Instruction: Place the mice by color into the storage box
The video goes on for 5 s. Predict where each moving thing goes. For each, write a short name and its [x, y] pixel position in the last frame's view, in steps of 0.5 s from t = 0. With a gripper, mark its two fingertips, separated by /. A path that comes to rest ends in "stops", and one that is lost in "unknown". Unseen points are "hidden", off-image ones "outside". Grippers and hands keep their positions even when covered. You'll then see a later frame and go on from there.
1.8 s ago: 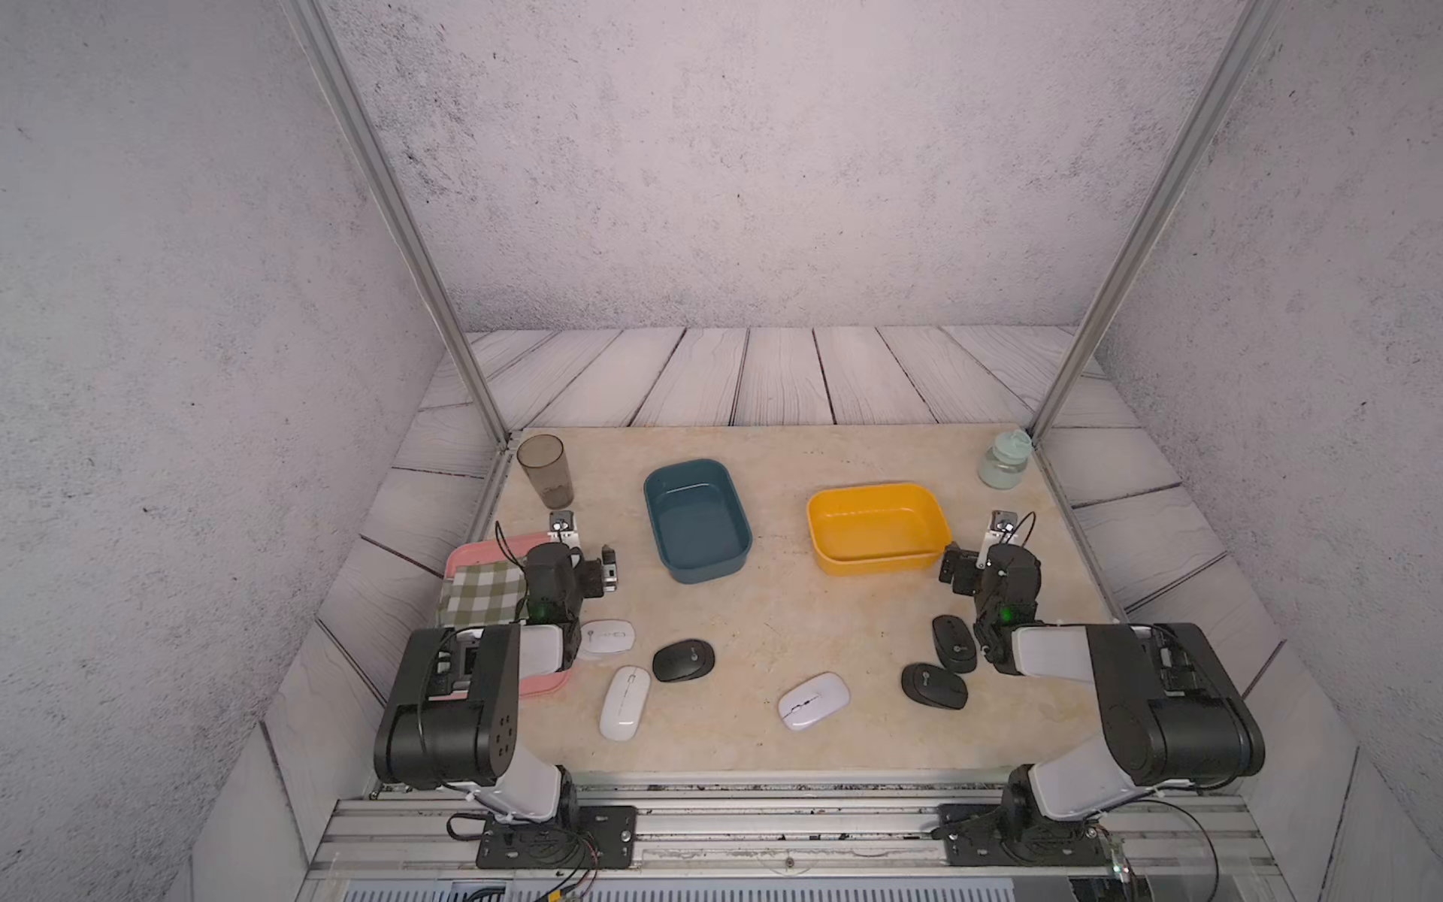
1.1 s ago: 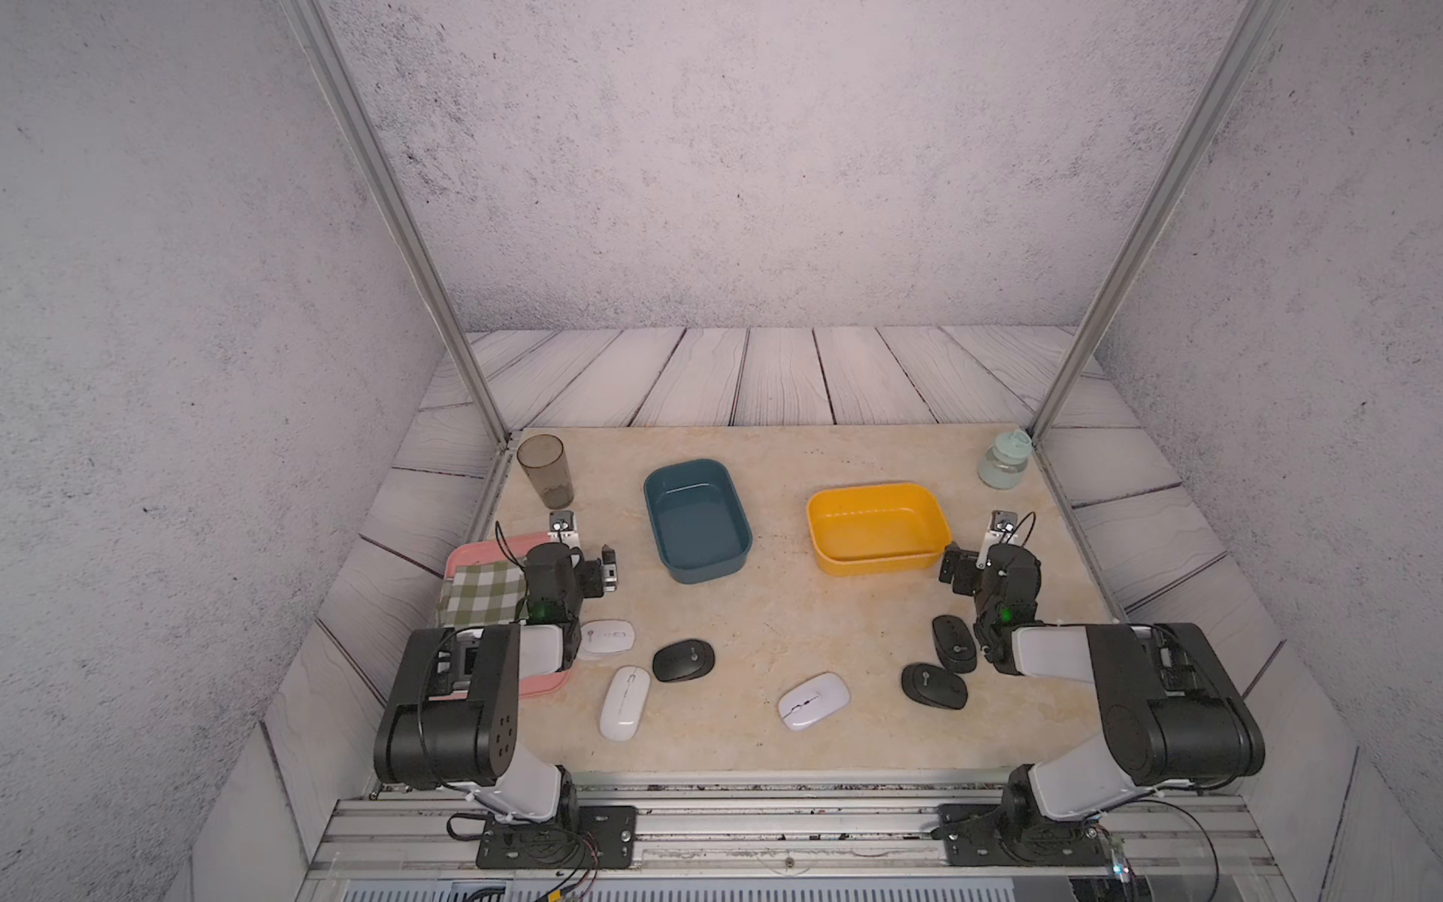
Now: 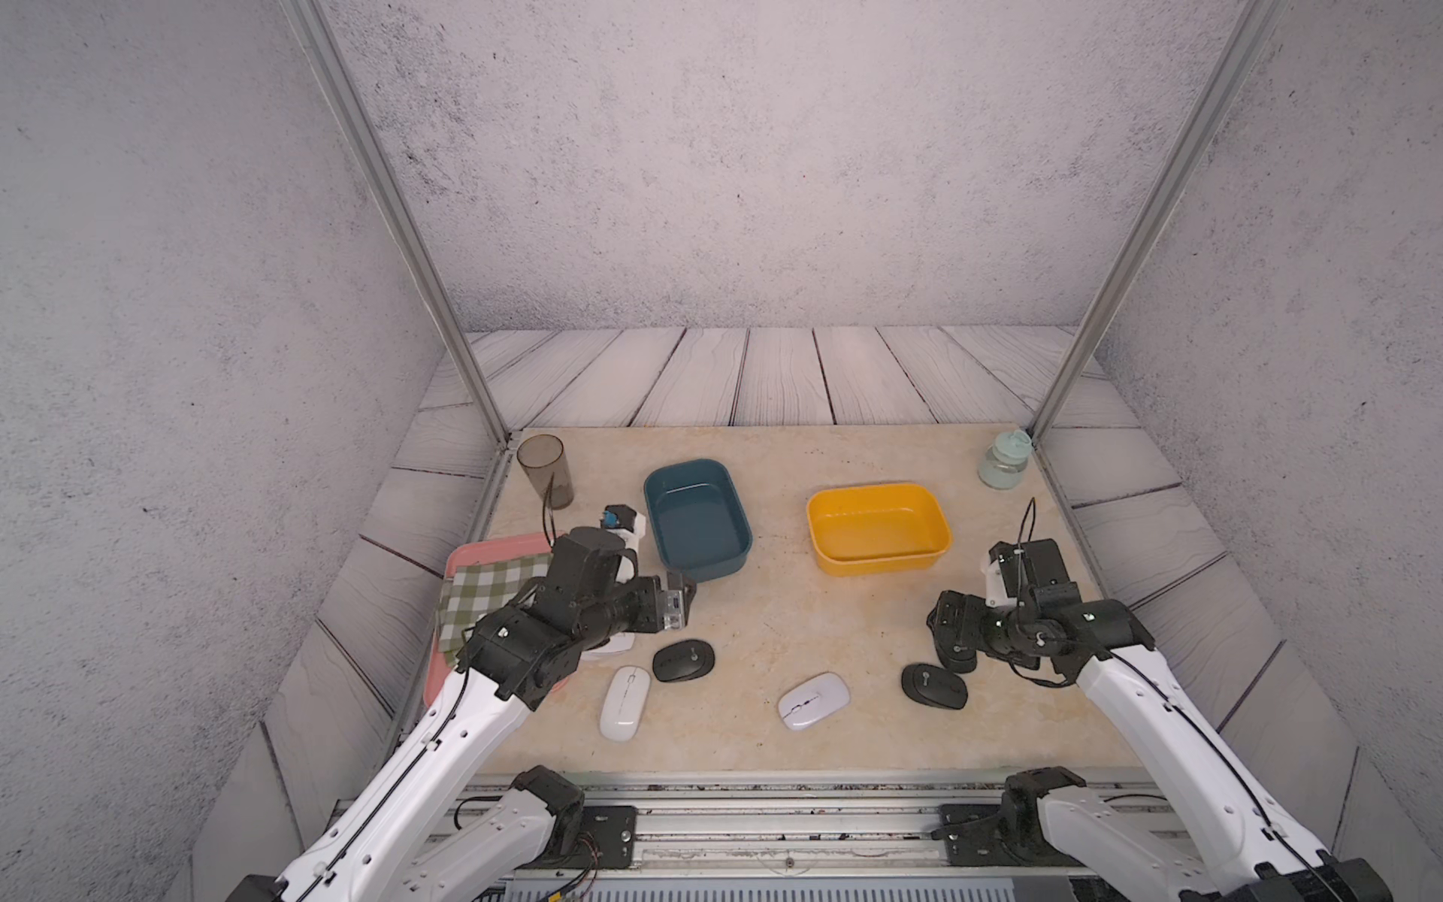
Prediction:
black mouse: [954, 643] [954, 643] [954, 643] [946, 639] [927, 570] [886, 525] [843, 537] [837, 544] stops
robot's left gripper: [634, 585]/[693, 585] [650, 640]/[708, 641] [651, 641]/[708, 641] [649, 641]/[706, 642] [627, 636]/[684, 631] [619, 633]/[676, 626] [618, 637]/[675, 630] [626, 640]/[681, 628] [642, 653]/[689, 626] [644, 668]/[655, 652] [633, 657]/[640, 651]
robot's right gripper: [931, 620]/[990, 640] [938, 637]/[1001, 651] [927, 640]/[985, 645] [930, 646]/[968, 650] [935, 589]/[973, 595] [855, 527]/[888, 528] [827, 547]/[859, 548] [816, 556]/[858, 559] [825, 533]/[873, 534] [837, 572]/[886, 568] [854, 593]/[904, 587]

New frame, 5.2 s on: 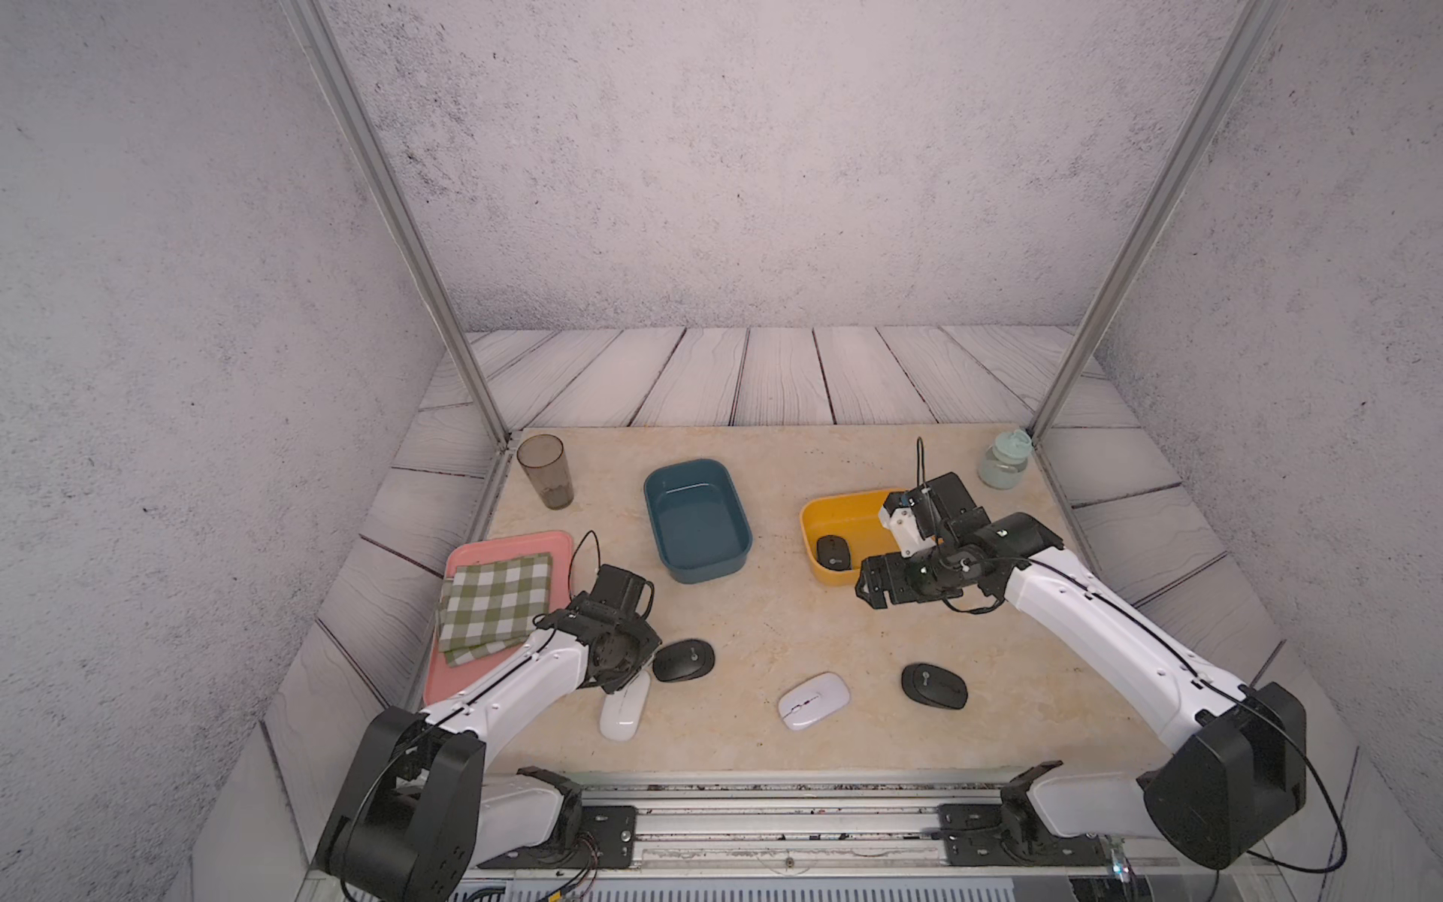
black mouse: [683, 658] [715, 667] [730, 674] [730, 674] [730, 675] [730, 678] [730, 679] [730, 676] [738, 662] [792, 573] [849, 524]
robot's left gripper: [641, 661]/[646, 655] [676, 660]/[681, 656] [692, 651]/[697, 647] [556, 606]/[607, 575] [547, 633]/[609, 607] [542, 633]/[606, 610] [541, 634]/[605, 611] [541, 635]/[605, 612] [541, 637]/[605, 614] [551, 635]/[615, 616] [608, 624]/[664, 616]
robot's right gripper: [858, 592]/[908, 585] [869, 603]/[921, 596] [853, 630]/[898, 618] [760, 708]/[783, 658] [727, 710]/[739, 656] [723, 699]/[732, 653] [723, 695]/[731, 656] [727, 700]/[738, 651] [725, 693]/[735, 656] [756, 606]/[780, 582] [843, 523]/[877, 518]

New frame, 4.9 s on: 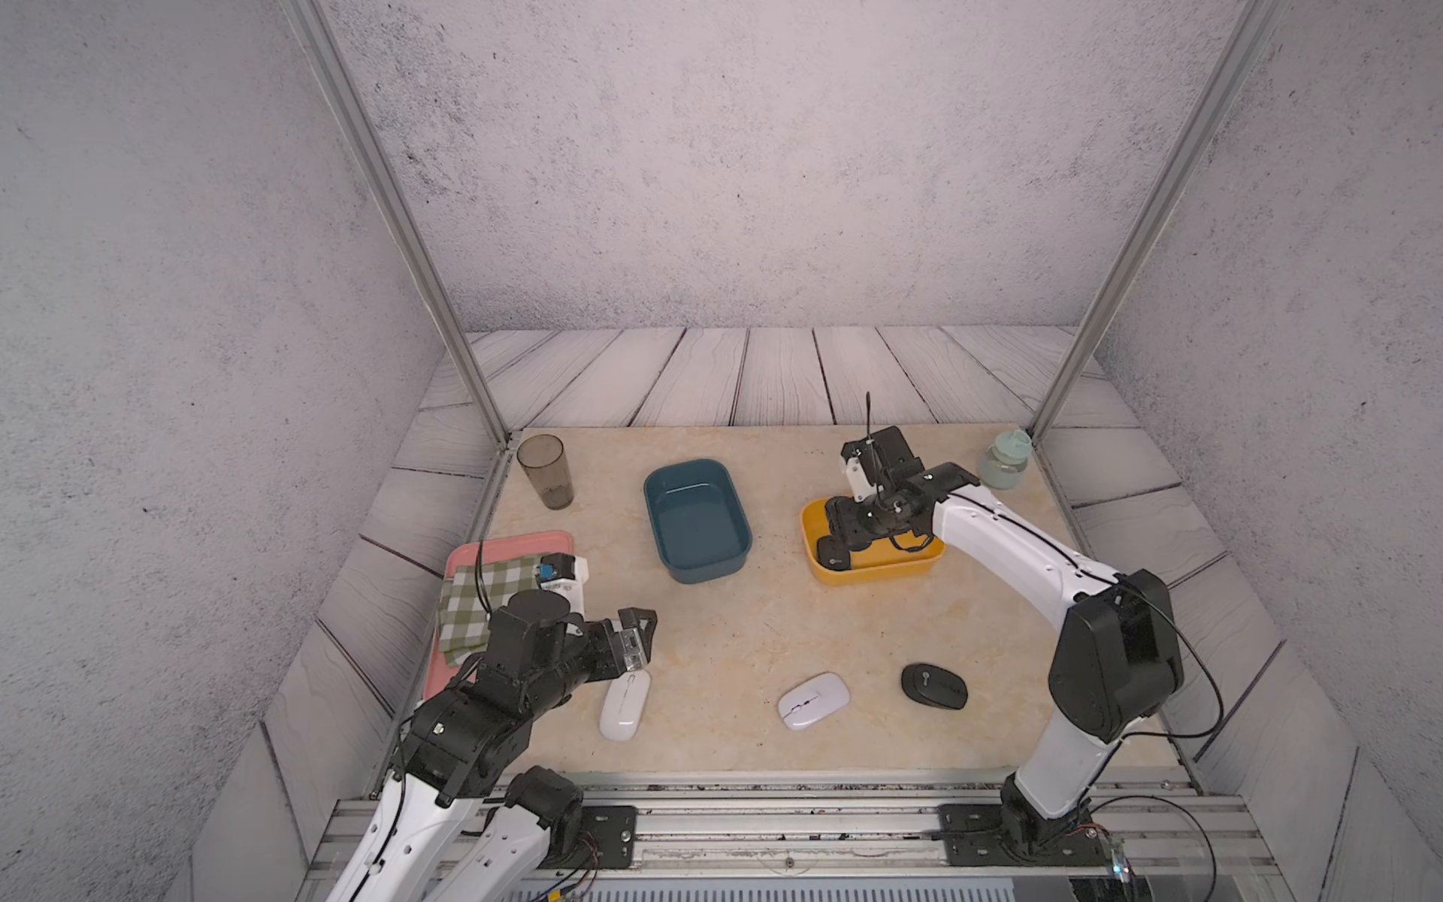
black mouse: [845, 521] [858, 533] [867, 543] stops
black mouse: [933, 686] [933, 686] [933, 686] [933, 686] [933, 686] [933, 686] [933, 686] [935, 688] [933, 689] [911, 674] [845, 633]
robot's left gripper: [596, 627]/[654, 616] [639, 625]/[692, 625] [642, 622]/[695, 622] [647, 622]/[700, 623] [742, 602]/[789, 638] [880, 629]/[900, 689] [921, 643]/[924, 704] [933, 656]/[933, 716] [941, 661]/[943, 712] [917, 671]/[922, 710] [830, 594]/[855, 627]
robot's right gripper: [831, 530]/[863, 523] [854, 535]/[887, 531] [856, 551]/[889, 546] [855, 553]/[898, 548] [929, 544]/[988, 555] [985, 579]/[1036, 615] [984, 577]/[1029, 617] [984, 580]/[1029, 619] [983, 582]/[1028, 622] [984, 578]/[1030, 618] [943, 547]/[980, 569]

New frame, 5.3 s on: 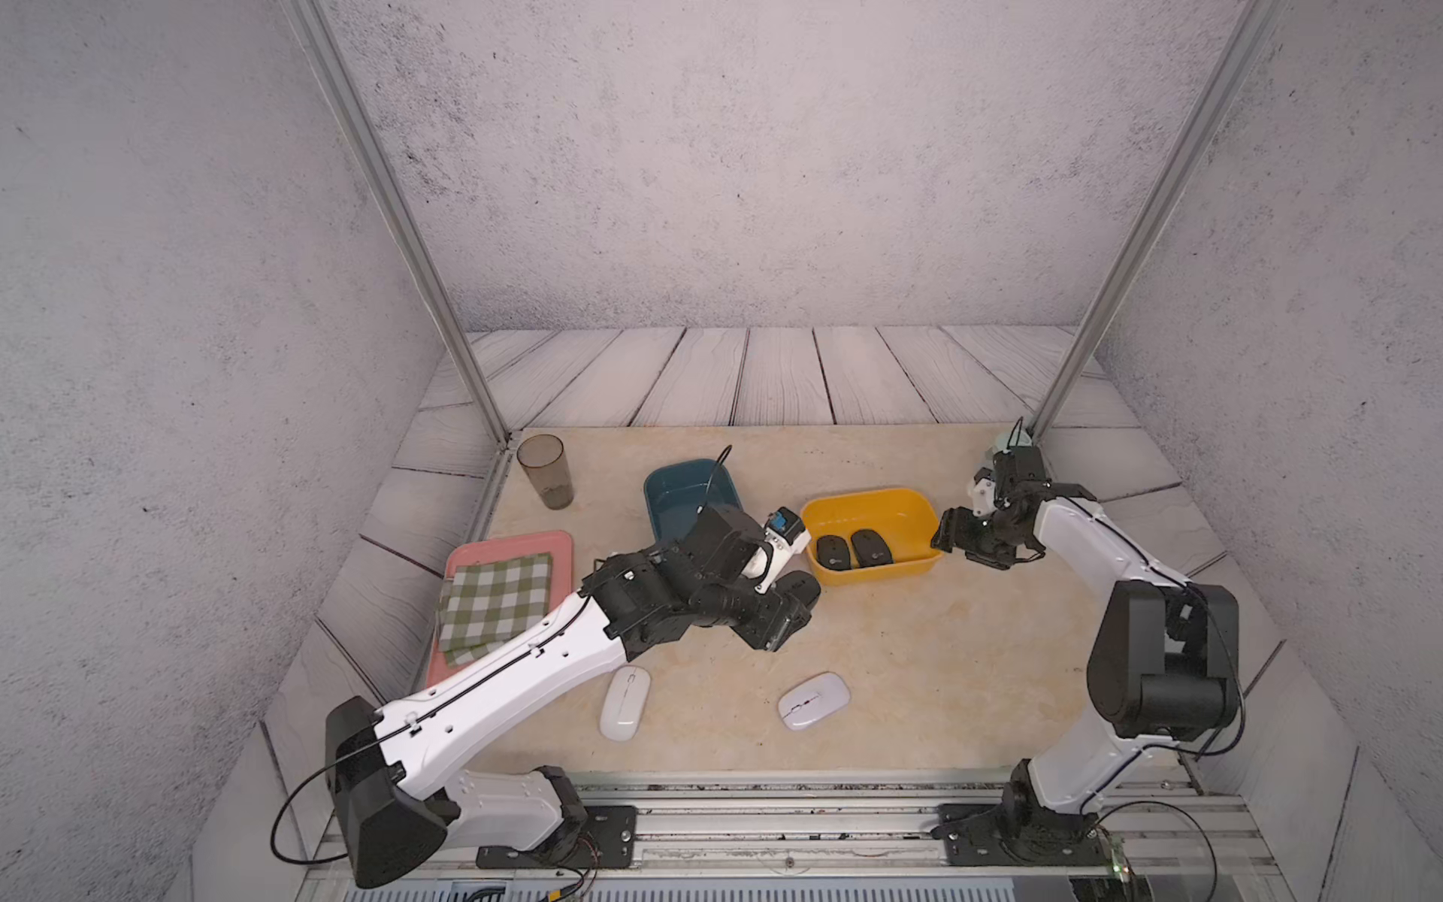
black mouse: [832, 550] [830, 552] [825, 602] [819, 619] stops
black mouse: [870, 548] [868, 548] [859, 589] [856, 606] stops
black mouse: [789, 602] [753, 611] [735, 602] [774, 593] [821, 580] [863, 574] [879, 589] stops
yellow storage box: [873, 534] [866, 534] [855, 573] [848, 592] stops
robot's left gripper: [774, 591]/[807, 618] [734, 606]/[771, 626] [717, 598]/[754, 616] [738, 595]/[774, 611] [824, 575]/[860, 575] [862, 576]/[895, 564] [870, 594]/[903, 582] [869, 586]/[911, 571] [776, 517]/[826, 511] [650, 601]/[704, 600] [622, 597]/[677, 591]
robot's right gripper: [933, 544]/[968, 556] [918, 550]/[940, 554] [916, 584]/[927, 586] [907, 613]/[922, 618] [915, 597]/[956, 611] [949, 594]/[997, 613] [948, 594]/[996, 611] [945, 596]/[994, 613] [890, 597]/[921, 601] [833, 588]/[845, 588] [788, 598]/[797, 598]

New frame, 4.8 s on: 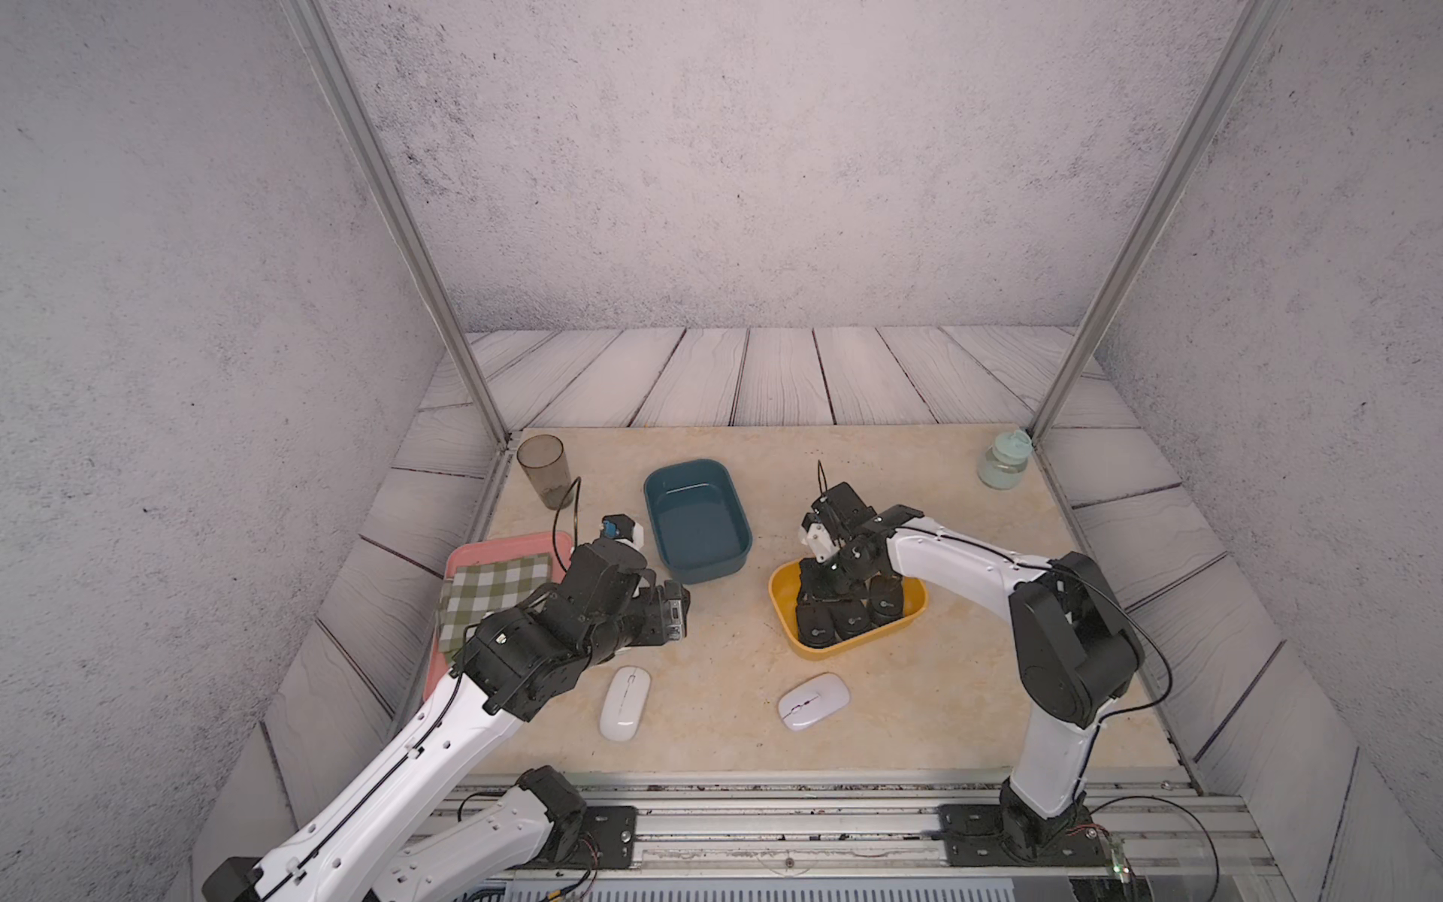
black mouse: [814, 622] [805, 607] [805, 592] [805, 589] [805, 589] [805, 589] [807, 589] [814, 591] [814, 591] [814, 591] hidden
teal storage box: [697, 519] [697, 519] [697, 519] [697, 519] [692, 523] [701, 559] [703, 598] [701, 607] [701, 607] [701, 607] [710, 573]
robot's left gripper: [632, 600]/[687, 597] [606, 595]/[659, 583] [623, 555]/[668, 541] [633, 542]/[668, 532] [650, 542]/[660, 541] [651, 574]/[658, 574] [648, 596]/[652, 599] [636, 573]/[660, 600] [567, 538]/[622, 541] [537, 567]/[592, 548] [536, 590]/[587, 567]
robot's right gripper: [799, 602]/[809, 602] [786, 559]/[795, 560] [802, 558]/[823, 560] [832, 561]/[861, 561] [840, 581]/[869, 580] [851, 588]/[879, 586] [861, 601]/[888, 598] [862, 609]/[890, 605] [826, 652]/[836, 648] [715, 711]/[716, 710] [662, 644]/[663, 644]

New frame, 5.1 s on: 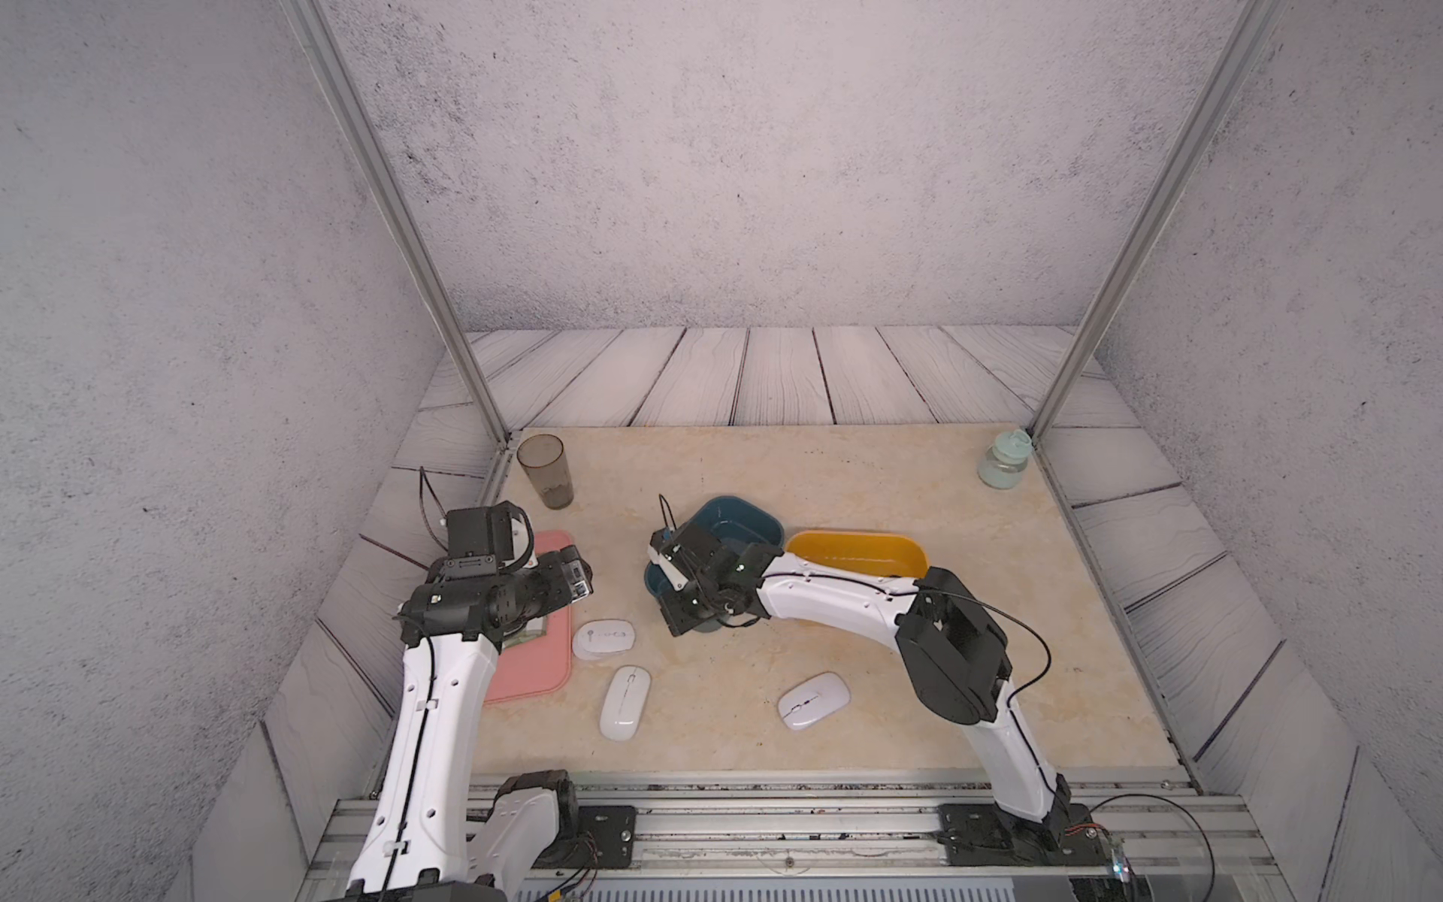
teal storage box: [713, 561] [719, 550] [719, 552] [716, 560] [705, 571] [685, 584] stops
white mouse: [812, 699] [812, 699] [812, 699] [812, 699] [812, 699] [812, 699] [813, 701] [813, 702] [814, 704] [808, 706] [767, 690]
robot's left gripper: [539, 594]/[589, 571] [568, 600]/[609, 576] [681, 562]/[704, 550] [720, 580]/[725, 576] [658, 610]/[666, 610] [656, 576]/[693, 584] [749, 658]/[794, 696] [777, 683]/[813, 736] [793, 691]/[816, 734] [788, 691]/[802, 728] [731, 679]/[736, 719]
robot's right gripper: [664, 616]/[665, 615] [679, 586]/[681, 585] [805, 526]/[828, 523] [860, 573]/[891, 567] [872, 597]/[904, 590] [868, 620]/[911, 611] [908, 630]/[970, 623] [933, 634]/[997, 631] [929, 635]/[993, 631] [922, 633]/[984, 629] [912, 629]/[971, 626]

